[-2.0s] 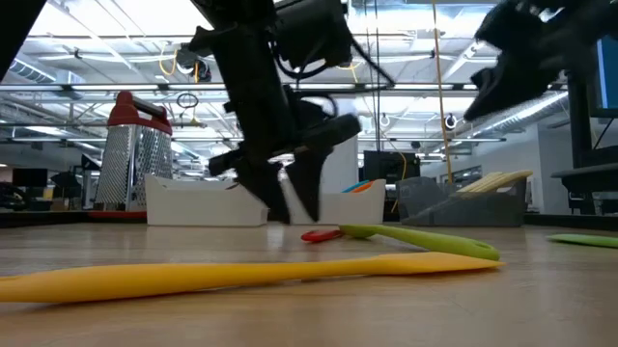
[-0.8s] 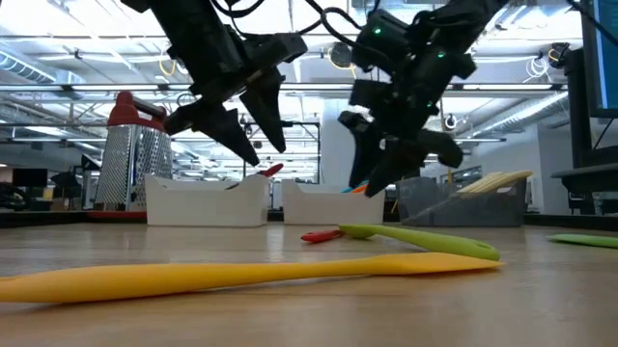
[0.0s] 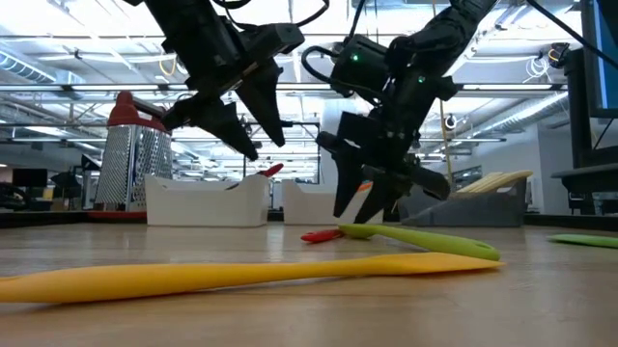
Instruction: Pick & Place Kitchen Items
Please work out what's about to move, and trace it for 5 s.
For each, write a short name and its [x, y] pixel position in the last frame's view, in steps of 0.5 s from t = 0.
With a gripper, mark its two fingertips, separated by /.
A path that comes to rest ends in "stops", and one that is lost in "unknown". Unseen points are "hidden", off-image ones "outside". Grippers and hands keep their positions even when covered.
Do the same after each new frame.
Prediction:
lime green silicone spoon: [421, 239] [420, 238] [421, 239] [421, 239] [421, 239] [423, 239] [432, 241] [439, 242] stops
robot's left gripper: [261, 157]/[285, 143] [264, 156]/[288, 142] [265, 155]/[288, 142] [264, 157]/[287, 142] [288, 160]/[312, 142] [299, 197]/[325, 180] [303, 193]/[327, 178] [302, 205]/[326, 192] [305, 203]/[329, 189] [307, 215]/[331, 201] [306, 225]/[330, 213]
robot's right gripper: [349, 223]/[333, 213] [349, 249]/[334, 241] [394, 275]/[390, 274] [396, 274]/[396, 274] [403, 277]/[403, 277] [405, 278]/[405, 278] [412, 279]/[412, 279] [389, 231]/[389, 231] [380, 232]/[374, 229] [369, 241]/[364, 238] [367, 236]/[364, 238]

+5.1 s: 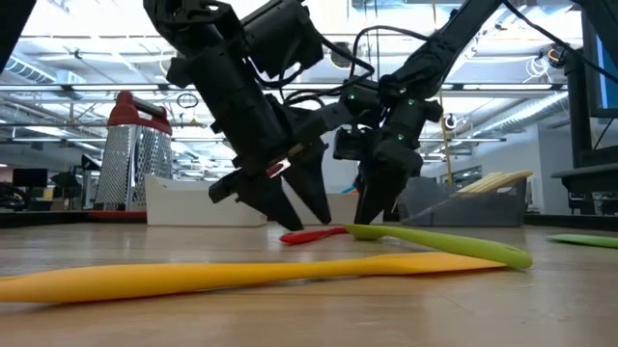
red silicone spoon: [323, 233] [321, 233] [320, 233] [316, 234] [316, 234] [316, 234] [316, 234] [316, 234] [317, 234] [305, 234] [301, 234]
robot's left gripper: [306, 230]/[331, 219] [305, 252]/[330, 242] [290, 258]/[310, 253] [295, 270]/[302, 269] [299, 268]/[306, 267] [299, 270]/[306, 268] [304, 266]/[311, 265] [307, 264]/[313, 262] [313, 252]/[320, 251] [311, 242]/[323, 238] [312, 235]/[324, 231]
robot's right gripper: [365, 235]/[362, 237] [358, 229]/[357, 233] [356, 228]/[356, 233] [353, 226]/[353, 231] [346, 220]/[350, 228] [354, 225]/[359, 232] [343, 228]/[347, 237] [351, 241]/[351, 241] [360, 245]/[360, 245] [360, 228]/[360, 228] [358, 226]/[358, 226]

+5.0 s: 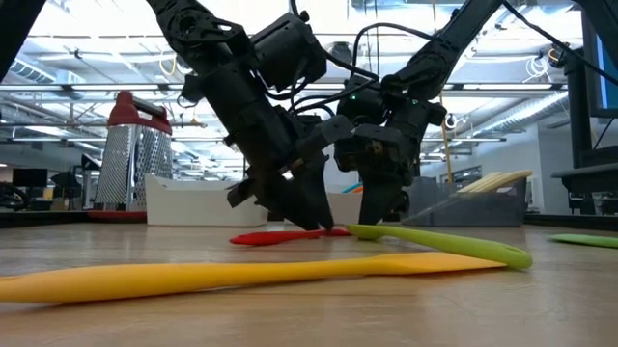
red silicone spoon: [301, 234] [303, 234] [297, 231] [296, 228] [298, 224] [299, 223] [303, 221] [314, 218] [351, 221] [378, 223] [380, 222]
robot's left gripper: [312, 235]/[324, 231] [306, 223]/[318, 216] [314, 219]/[326, 209] [304, 225]/[330, 205] [309, 222]/[339, 199] [311, 221]/[340, 200] [318, 217]/[347, 194] [325, 213]/[355, 185] [342, 197]/[343, 195] [343, 197]/[350, 190] [319, 210]/[338, 192]
robot's right gripper: [358, 226]/[358, 226] [355, 223]/[355, 223] [350, 218]/[350, 218] [341, 197]/[341, 197] [341, 195]/[341, 195] [344, 193]/[344, 193] [341, 189]/[341, 189] [339, 184]/[339, 184] [337, 181]/[337, 181] stops

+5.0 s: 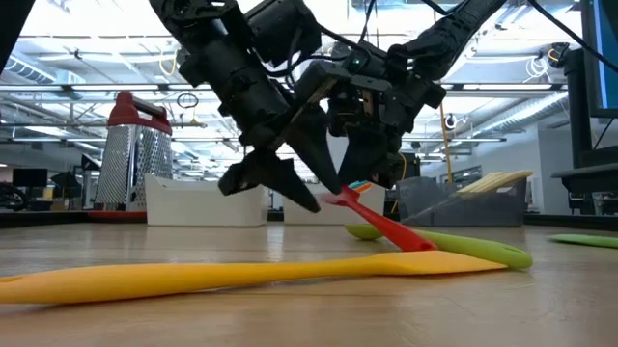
red silicone spoon: [380, 222] [374, 209] [378, 203] [373, 200] [387, 193] [387, 195] [390, 193] [389, 193] [386, 191] [384, 190] [380, 190]
lime green silicone spoon: [439, 242] [439, 242] [441, 242] [441, 242] [465, 238] [468, 239] [489, 239] [509, 243] stops
robot's left gripper: [319, 210]/[338, 192] [329, 188]/[358, 155] [331, 189]/[360, 158] [341, 181]/[368, 146] [347, 175]/[374, 141] [341, 181]/[369, 150] [343, 174]/[373, 142] [342, 173]/[373, 139] [338, 169]/[369, 136] [348, 173]/[379, 139] [344, 176]/[374, 143]
robot's right gripper: [334, 178]/[334, 178] [326, 151]/[326, 151] [329, 140]/[329, 140] [328, 134]/[328, 134] [328, 134]/[328, 134] [328, 134]/[328, 134] [327, 132]/[327, 132] [322, 128]/[322, 128] [322, 128]/[322, 128] [320, 126]/[320, 126] [317, 123]/[317, 123]

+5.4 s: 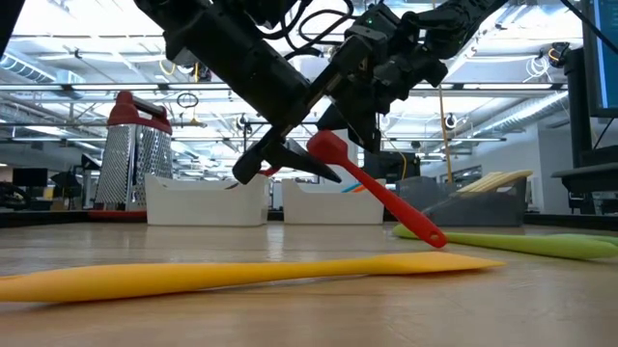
red silicone spoon: [377, 189] [379, 182] [380, 181] [378, 177] [376, 168] [347, 87] [348, 89] [352, 120] [348, 129] [353, 118] [371, 130]
robot's left gripper: [343, 176]/[373, 145] [354, 164]/[361, 157] [361, 155]/[361, 155] [359, 157]/[360, 157] [353, 133]/[353, 133] [319, 58]/[319, 58] [334, 91]/[334, 91] [339, 120]/[339, 120] [337, 128]/[337, 128] [343, 115]/[343, 115] [362, 128]/[362, 128]
robot's right gripper: [316, 122]/[316, 122] [309, 107]/[309, 107] [309, 106]/[309, 106] [311, 81]/[311, 82] [362, 38]/[361, 46] [397, 45]/[396, 50] [415, 64]/[415, 67] [422, 83]/[422, 85] [432, 76]/[432, 79] [440, 76]/[439, 78] [442, 81]/[441, 82]

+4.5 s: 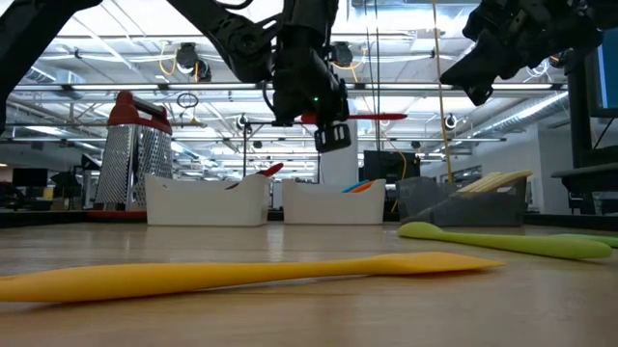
red silicone spoon: [353, 118] [371, 130] [373, 147] [370, 157] [367, 167] [367, 169] [365, 180] [364, 185] stops
robot's left gripper: [343, 115]/[343, 115] [362, 128]/[362, 128] [365, 146]/[365, 146] [353, 163]/[352, 161] [357, 169]/[356, 166] [360, 171]/[359, 169] [359, 175]/[352, 164] [361, 154]/[349, 139] [392, 90]/[383, 68] [439, 113]/[444, 84] [318, 124]/[344, 110]
robot's right gripper: [440, 76]/[439, 78] [442, 81]/[441, 82] [447, 87]/[446, 88] [449, 86]/[448, 88] [450, 84]/[449, 86] [450, 84]/[449, 86] [450, 84]/[449, 86] [450, 84]/[449, 86] [463, 96]/[462, 98] [515, 79]/[513, 82] [547, 78]/[546, 82]

